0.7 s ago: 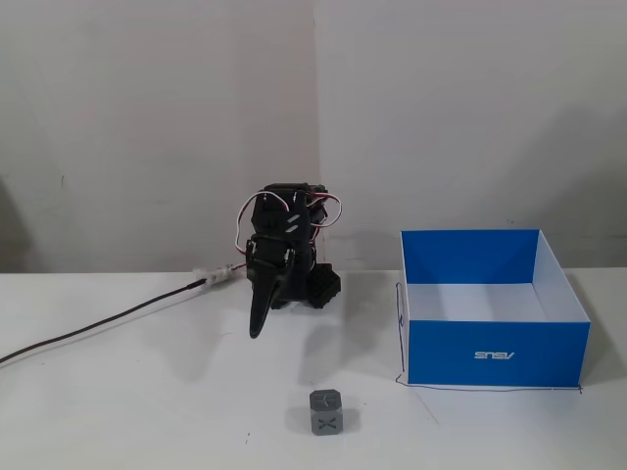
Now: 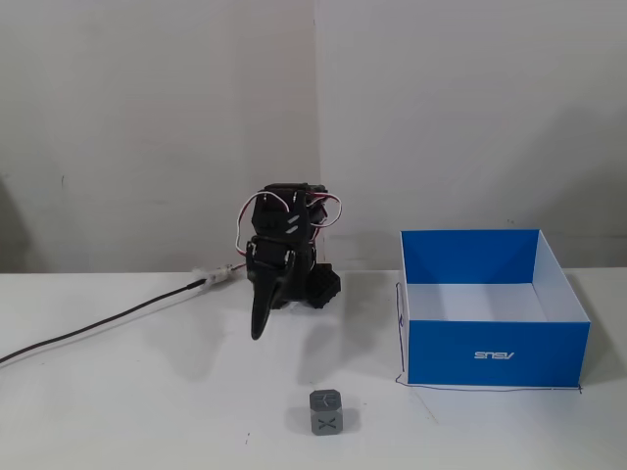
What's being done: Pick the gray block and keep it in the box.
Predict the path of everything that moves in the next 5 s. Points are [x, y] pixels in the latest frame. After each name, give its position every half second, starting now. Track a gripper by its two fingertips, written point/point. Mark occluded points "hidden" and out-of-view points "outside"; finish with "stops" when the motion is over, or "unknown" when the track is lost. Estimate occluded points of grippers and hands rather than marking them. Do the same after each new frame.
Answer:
gray block: [326, 412] [326, 412] [326, 412] [326, 412] [327, 411] [327, 382] hidden hidden hidden hidden hidden
gripper: [256, 338]/[256, 338] [277, 313]/[277, 313] [304, 344]/[305, 344] [316, 368]/[330, 377] [318, 401]/[334, 430] [321, 404]/[327, 416] [362, 288]/[373, 284] [432, 243]/[450, 232] [395, 255]/[400, 251] [293, 267]/[293, 267] [261, 308]/[261, 308]

